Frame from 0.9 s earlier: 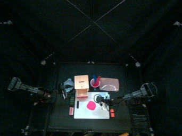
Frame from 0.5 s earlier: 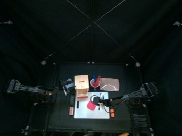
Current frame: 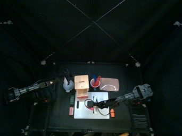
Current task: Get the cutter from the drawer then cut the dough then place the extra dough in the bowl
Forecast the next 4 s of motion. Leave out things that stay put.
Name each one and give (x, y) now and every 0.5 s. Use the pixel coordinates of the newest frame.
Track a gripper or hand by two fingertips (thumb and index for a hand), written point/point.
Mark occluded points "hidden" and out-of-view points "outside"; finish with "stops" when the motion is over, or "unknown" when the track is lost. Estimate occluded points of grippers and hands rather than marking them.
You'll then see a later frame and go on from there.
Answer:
wooden drawer with red front: (82, 93) (82, 93) (82, 93) (82, 93) (82, 92) (82, 91) (82, 90) (82, 88) (82, 87)
left gripper: (69, 84)/(73, 78) (69, 82)/(68, 75) (75, 79)/(74, 72) (79, 78)/(78, 70) (80, 78)/(79, 71) (81, 79)/(80, 71) stops
right gripper: (95, 111)/(95, 99) (90, 112)/(90, 100) (88, 110)/(88, 99) (86, 108)/(87, 97) (85, 106)/(86, 95) (85, 105)/(86, 94) (84, 103)/(86, 92) (84, 100)/(86, 90) (84, 99)/(86, 89)
human hand: outside outside outside (59, 134)/(62, 130) (61, 135)/(65, 130) (63, 135)/(68, 130) (63, 135)/(69, 130) stops

